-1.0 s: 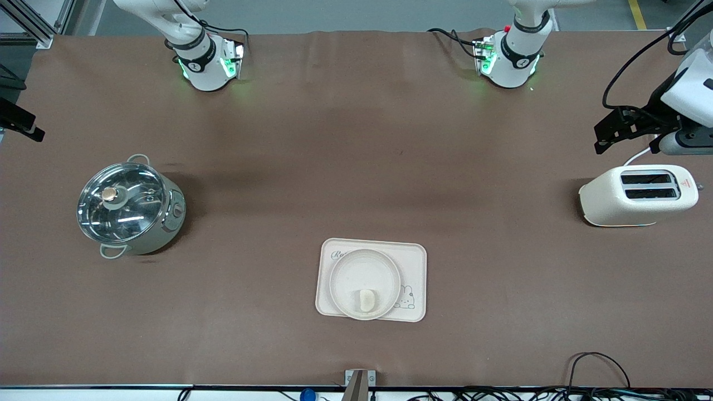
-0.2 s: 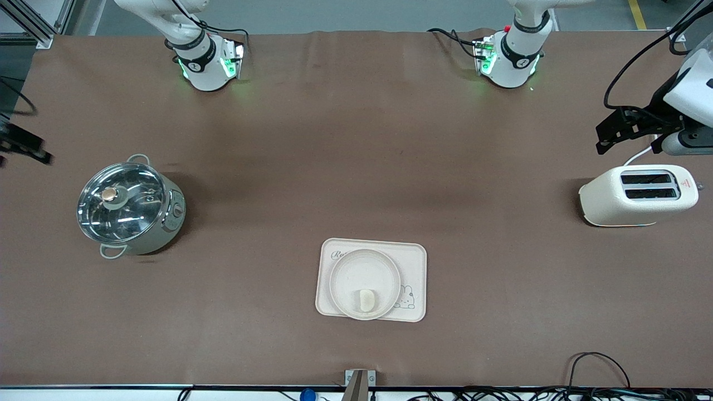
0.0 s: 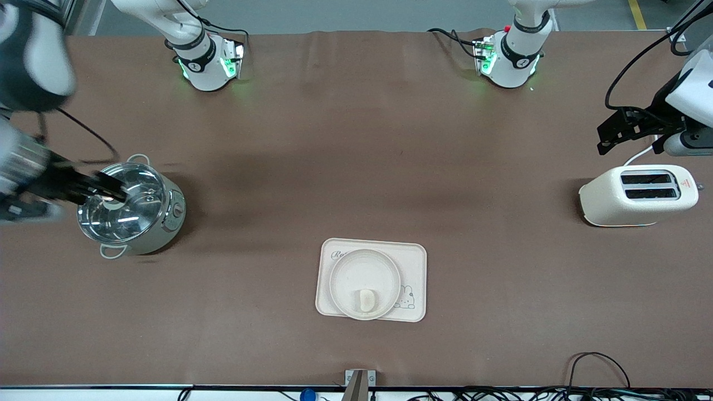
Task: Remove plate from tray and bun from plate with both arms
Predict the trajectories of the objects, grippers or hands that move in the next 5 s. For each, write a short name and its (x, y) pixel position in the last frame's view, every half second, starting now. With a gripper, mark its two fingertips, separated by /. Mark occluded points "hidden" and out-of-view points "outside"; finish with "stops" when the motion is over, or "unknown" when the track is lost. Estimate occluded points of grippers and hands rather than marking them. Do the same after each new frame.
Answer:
round cream plate: (365, 284) (365, 284) (365, 284) (366, 284) (366, 284) (367, 284) (368, 281) (371, 263) (372, 221) (373, 192) (372, 193)
small pale bun: (367, 300) (367, 300) (367, 300) (367, 300) (367, 300) (368, 299) (370, 297) (375, 278) (377, 236) (380, 205) (379, 205)
robot's right gripper: (81, 199)/(119, 196) (225, 244)/(255, 246) (280, 273)/(307, 281) (311, 277)/(336, 286) (323, 272)/(348, 280) (331, 276)/(343, 278) (335, 281)/(338, 281) (337, 264)/(339, 264) (336, 217)/(338, 217) (341, 196)/(342, 195) (329, 195)/(344, 193)

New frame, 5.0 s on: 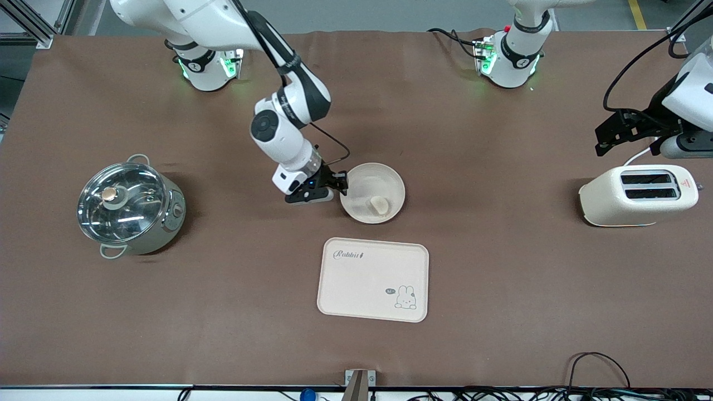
small pale bun: (379, 205) (379, 205) (379, 205) hidden hidden hidden hidden hidden (526, 227) stops
robot's left gripper: (600, 152)/(650, 151) (541, 154)/(585, 157) (398, 194)/(432, 190) (362, 217)/(391, 210) (360, 217)/(387, 209) (372, 215)/(389, 210) (382, 216)/(386, 215) (472, 226)/(477, 225) (516, 241)/(524, 241) (516, 246)/(547, 246) (569, 206)/(615, 204)
robot's right gripper: (331, 196)/(344, 193) (214, 221)/(245, 215) (134, 224)/(172, 218) (59, 213)/(101, 209) (22, 177)/(70, 173) (24, 177)/(73, 173) (16, 169)/(65, 165) (21, 162)/(68, 163) (0, 150)/(48, 155) stops

